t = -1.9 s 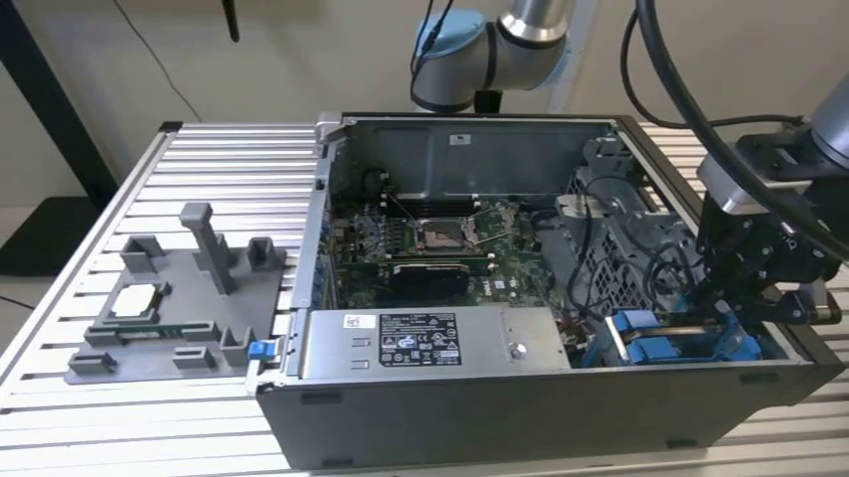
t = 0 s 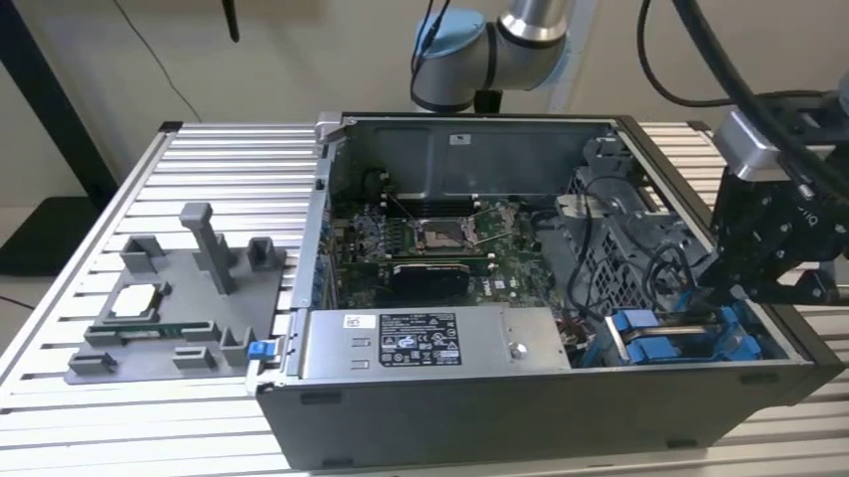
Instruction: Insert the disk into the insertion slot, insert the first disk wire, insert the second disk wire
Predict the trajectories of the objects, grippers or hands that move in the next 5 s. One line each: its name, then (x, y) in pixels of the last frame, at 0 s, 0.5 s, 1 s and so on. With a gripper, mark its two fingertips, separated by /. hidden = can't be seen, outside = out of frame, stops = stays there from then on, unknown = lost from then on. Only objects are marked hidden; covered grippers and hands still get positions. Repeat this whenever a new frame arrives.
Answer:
black disk wire: (665, 272) (670, 270) (675, 269) (679, 268) stops
gripper: (702, 245)/(751, 330) (706, 233)/(756, 317) (710, 221)/(756, 307) (719, 219)/(767, 304) (727, 219)/(776, 306) (733, 219)/(783, 306) (737, 217)/(788, 305) (737, 221)/(788, 309) (743, 227)/(795, 317) (742, 229)/(794, 319) (731, 229)/(780, 319)

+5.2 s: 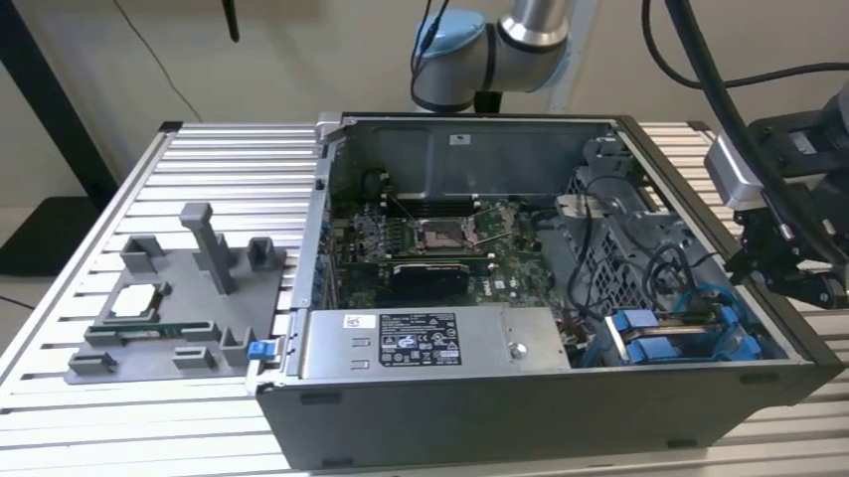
black disk wire: (685, 266) (683, 265) (682, 264) (681, 263) (678, 263) (674, 262) (670, 262) (666, 262) (662, 261) (658, 262) (655, 263)
gripper: (742, 274)/(742, 274) (738, 272)/(738, 272) (739, 270)/(739, 270) (735, 270)/(735, 270) (730, 269)/(730, 269) (726, 275)/(726, 275) (720, 280)/(720, 280) (714, 273)/(714, 273) (700, 270)/(700, 270) (682, 271)/(682, 271) (680, 284)/(680, 284)

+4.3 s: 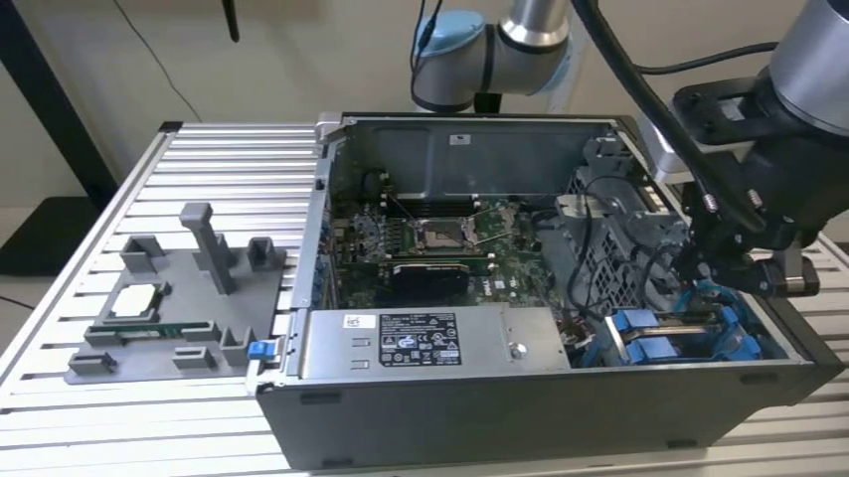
gripper: (690, 270)/(690, 270) (678, 277)/(678, 277) (678, 288)/(678, 288) (676, 290)/(676, 290) (683, 293)/(683, 293) (697, 295)/(697, 295) (691, 297)/(691, 297) (684, 298)/(684, 298) stops

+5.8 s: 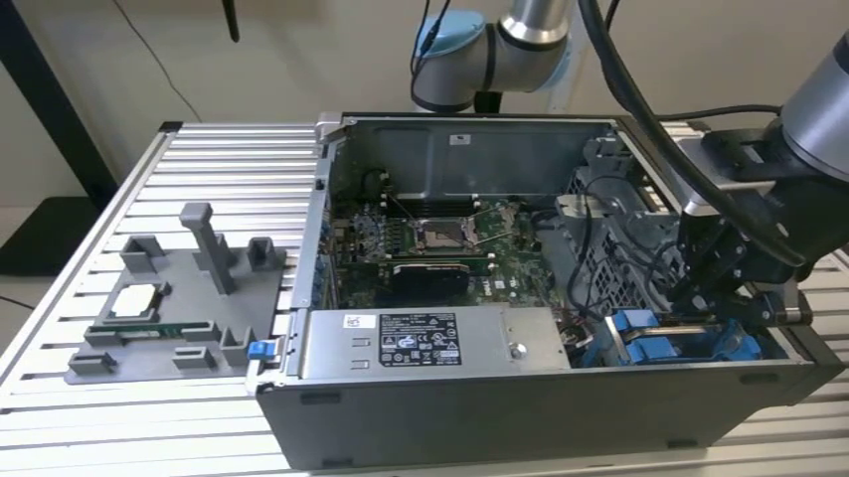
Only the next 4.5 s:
gripper: (683, 305)/(683, 305) (682, 306)/(682, 306) (680, 306)/(680, 306) (682, 307)/(682, 307) (680, 311)/(680, 311) (671, 258)/(715, 344) (681, 240)/(730, 328) (693, 221)/(745, 310) (703, 205)/(759, 294) (704, 203)/(760, 292)

